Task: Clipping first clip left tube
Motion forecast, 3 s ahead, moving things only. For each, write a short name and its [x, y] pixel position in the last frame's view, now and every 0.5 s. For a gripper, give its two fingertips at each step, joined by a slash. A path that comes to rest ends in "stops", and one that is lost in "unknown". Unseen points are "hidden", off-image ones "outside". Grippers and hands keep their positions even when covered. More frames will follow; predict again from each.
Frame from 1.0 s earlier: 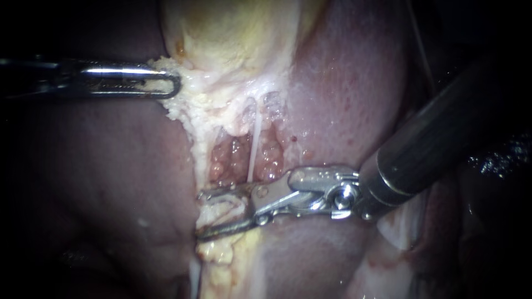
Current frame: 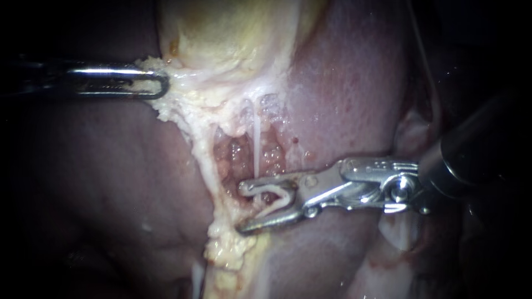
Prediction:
white surgical clip: [269, 202] [247, 203] [232, 210] [225, 220] [219, 234] [213, 236] [205, 230]
thick whitish tissue tube: [210, 176] [209, 175] [205, 175] [206, 178] [206, 185] stops
right gripper: [239, 188]/[237, 230] [223, 187]/[215, 230] [216, 192]/[201, 239] [199, 202]/[192, 247] [185, 219]/[188, 262] [178, 227]/[180, 257] [171, 226]/[173, 237]

